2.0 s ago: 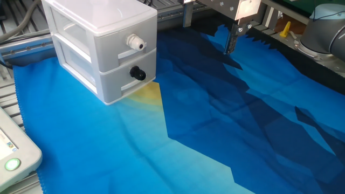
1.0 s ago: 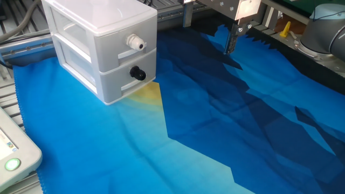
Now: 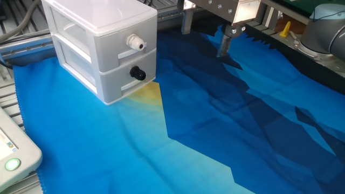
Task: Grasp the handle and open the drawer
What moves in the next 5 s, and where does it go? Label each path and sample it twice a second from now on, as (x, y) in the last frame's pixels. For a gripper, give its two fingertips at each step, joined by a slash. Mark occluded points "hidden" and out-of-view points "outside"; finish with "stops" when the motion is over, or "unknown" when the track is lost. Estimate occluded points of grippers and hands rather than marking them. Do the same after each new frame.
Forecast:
gripper: (186, 33)/(221, 56) (192, 39)/(212, 52) (197, 44)/(204, 47) stops

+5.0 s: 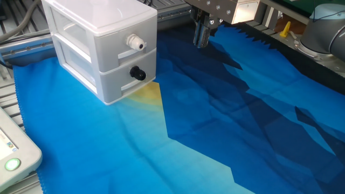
gripper: (197, 45)/(202, 47) (196, 46)/(201, 47) (194, 46)/(198, 47) (179, 42)/(183, 44) (163, 39)/(167, 41) (155, 43)/(159, 46) (139, 41)/(143, 45) (148, 51)/(152, 54) (154, 54)/(158, 58) (150, 51)/(155, 54) (152, 54)/(157, 57)

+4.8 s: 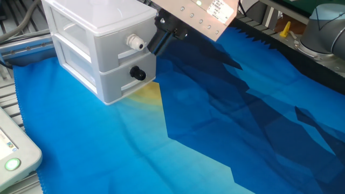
gripper: (150, 51)/(154, 54) (156, 57)/(160, 60) (164, 52)/(168, 54) (170, 43)/(174, 45) (169, 37)/(173, 39) (166, 34)/(170, 36) (166, 35)/(170, 36) (173, 48)/(177, 49) (181, 60)/(185, 62) (184, 68)/(188, 70) (180, 67)/(184, 69)

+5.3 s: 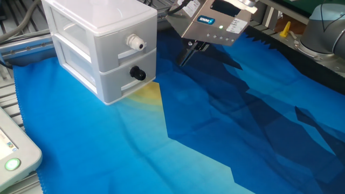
gripper: (178, 64)/(182, 66) (176, 56)/(180, 57) (180, 65)/(184, 67) (164, 79)/(168, 81) (149, 90)/(152, 92) (149, 83)/(153, 85) (152, 78)/(155, 80) (148, 77)/(152, 79) (143, 79)/(147, 82) (140, 78)/(143, 81) (136, 77)/(139, 80)

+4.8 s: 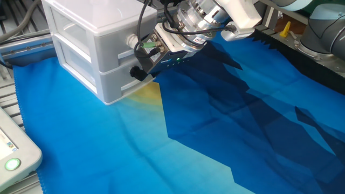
gripper: (138, 78)/(142, 81) (132, 76)/(135, 79) (129, 76)/(132, 79) (130, 77)/(133, 80) (130, 78)/(133, 81) (132, 80)/(135, 83) (133, 81)/(136, 84) (133, 79)/(136, 82) (134, 81)/(137, 85) (137, 83)/(140, 86) (140, 85)/(143, 88)

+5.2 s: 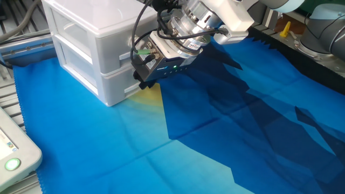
gripper: (141, 86)/(144, 89) (142, 87)/(146, 90) (142, 84)/(145, 88) (136, 82)/(139, 85) (131, 83)/(134, 86) stops

